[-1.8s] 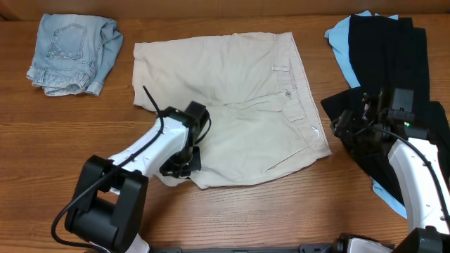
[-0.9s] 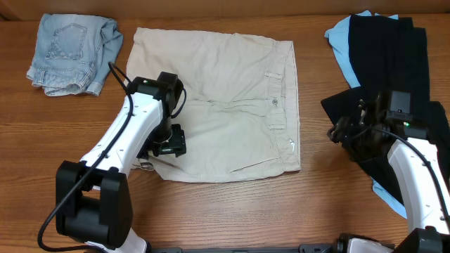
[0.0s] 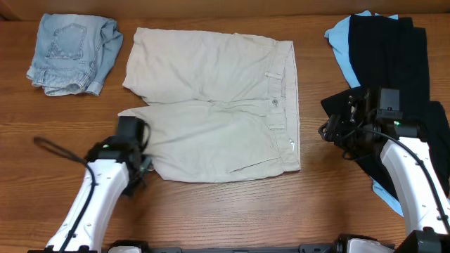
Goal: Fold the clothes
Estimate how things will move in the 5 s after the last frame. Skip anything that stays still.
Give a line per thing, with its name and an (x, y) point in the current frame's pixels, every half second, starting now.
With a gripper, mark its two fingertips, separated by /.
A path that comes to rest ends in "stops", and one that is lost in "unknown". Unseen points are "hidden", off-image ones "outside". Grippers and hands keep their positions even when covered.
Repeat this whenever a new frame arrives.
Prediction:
robot's left gripper: (126, 187)/(136, 169) (131, 169)/(140, 156) (141, 168)/(150, 160) (135, 166)/(155, 151) (141, 177)/(156, 166) (146, 176)/(146, 176) (138, 160)/(138, 160) (138, 161)/(138, 161) (137, 161)/(138, 161) (134, 161)/(135, 161) (131, 165)/(131, 165)
robot's right gripper: (320, 134)/(335, 143) (319, 132)/(335, 141) (319, 131)/(335, 141) (319, 131)/(334, 141) (319, 131)/(334, 141) (319, 134)/(333, 143) (295, 151)/(313, 161) (282, 166)/(301, 176) (285, 171)/(295, 176) (303, 167)/(304, 167) (323, 180)/(324, 180)

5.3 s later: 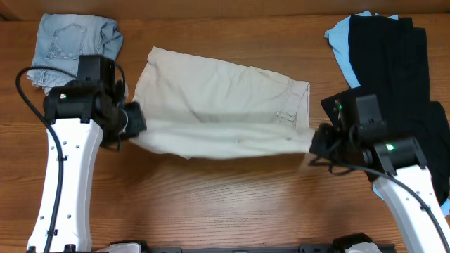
beige shorts: (217, 111) (219, 102) (220, 95) (220, 92) (220, 92) (220, 92) (220, 92) (212, 94) (207, 96) stops
robot's left gripper: (135, 127)/(136, 127) (140, 67)/(140, 67) (147, 60)/(167, 55) (136, 69)/(170, 64) (131, 65)/(164, 62) (145, 87)/(163, 83) (156, 94)/(156, 94) (144, 95)/(144, 95) (129, 96)/(153, 93) (140, 96)/(161, 93) (142, 98)/(158, 96)
robot's right gripper: (320, 148)/(320, 148) (306, 100)/(307, 101) (288, 75)/(314, 89) (283, 89)/(313, 100) (277, 105)/(308, 112) (278, 110)/(309, 117) (278, 112)/(309, 119) (279, 117)/(310, 124) (297, 105)/(325, 117) (284, 100)/(308, 110) (280, 100)/(304, 110)

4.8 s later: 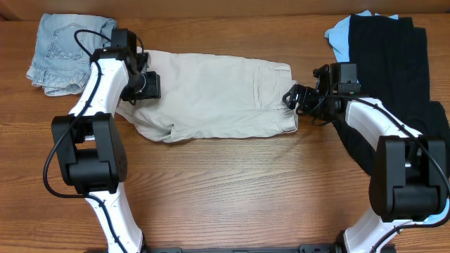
beige shorts: (207, 96) (207, 96) (222, 100) (237, 103) (236, 100) (222, 104) (206, 110) (204, 110) (204, 110) (204, 110) (214, 109)
robot's left gripper: (140, 96)/(159, 93) (150, 102)/(151, 102) (151, 102)/(151, 102) (165, 110)/(166, 110) (191, 108)/(192, 107) (193, 107)/(193, 107) (162, 99)/(188, 97) (118, 64)/(152, 55) (122, 77)/(156, 71) (144, 112)/(174, 106) (172, 113)/(200, 108)
robot's right gripper: (283, 99)/(307, 110) (272, 102)/(296, 110) (278, 101)/(293, 107) (303, 108)/(304, 108) (297, 80)/(298, 80) (209, 87)/(209, 87) (207, 84)/(208, 84) (193, 93)/(194, 92) (191, 101)/(220, 97) (269, 75)/(297, 85) (275, 76)/(305, 87)

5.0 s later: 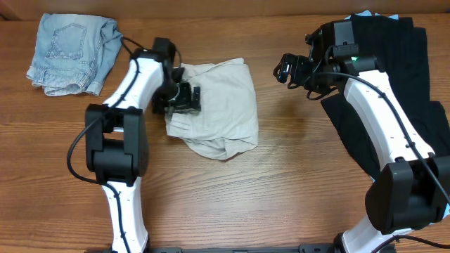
beige shorts: (214, 109) (222, 109) (207, 87) (183, 62) (123, 22) (81, 8) (82, 29) (76, 48) (71, 54) stops
robot's left gripper: (172, 113)/(200, 108) (194, 110)/(202, 109) (198, 107)/(200, 107) (173, 33)/(176, 32) outside outside (55, 12)/(56, 10) (51, 91)/(69, 63) (36, 96)/(63, 70) outside/(36, 9) outside/(40, 11)
robot's right gripper: (275, 76)/(305, 87) (278, 79)/(308, 90) (279, 80)/(309, 90) (279, 80)/(309, 90) (279, 82)/(310, 92) (281, 83)/(312, 94) (282, 83)/(313, 93) (282, 83)/(313, 93) (282, 85)/(314, 94) (331, 54)/(377, 55) (341, 34)/(391, 36)

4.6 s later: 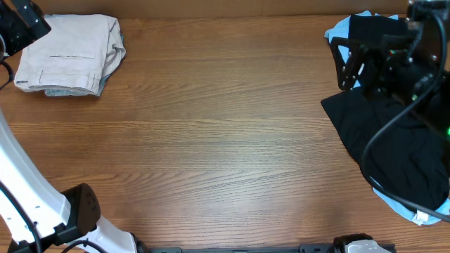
robot's left gripper: outside/(37, 10) outside/(40, 11) outside/(40, 11) outside/(40, 11) outside/(40, 11) outside/(40, 11) outside/(41, 12) (72, 127)/(112, 106) (85, 139)/(125, 129) (97, 138)/(141, 138) (106, 145)/(146, 144)
robot's right gripper: (335, 58)/(382, 58) (344, 30)/(394, 32) (335, 85)/(377, 84) (329, 135)/(365, 135) (322, 144)/(356, 145) stops

